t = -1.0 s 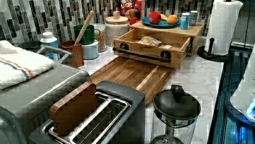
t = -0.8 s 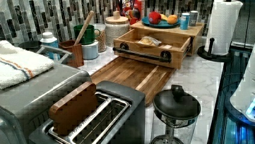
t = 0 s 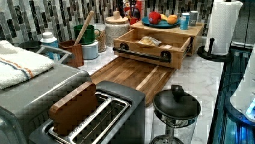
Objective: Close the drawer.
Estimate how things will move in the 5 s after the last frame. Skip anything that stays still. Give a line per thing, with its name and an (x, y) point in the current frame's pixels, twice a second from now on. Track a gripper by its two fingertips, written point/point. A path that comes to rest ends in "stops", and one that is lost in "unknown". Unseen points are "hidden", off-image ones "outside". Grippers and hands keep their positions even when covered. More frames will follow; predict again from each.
wooden drawer with black handle: (154, 47) (154, 47) (154, 47) (154, 47) (154, 47) (155, 46) (157, 45) (161, 41) (166, 37) stops
black robot gripper: (121, 16)/(132, 14) (111, 24)/(129, 22) (121, 46)/(131, 43) (127, 56)/(131, 52) (131, 60)/(133, 56) (134, 62)/(136, 58) (143, 60)/(143, 56) (147, 56)/(148, 52) (153, 51)/(154, 47) (153, 49)/(154, 46) (154, 47)/(154, 44)

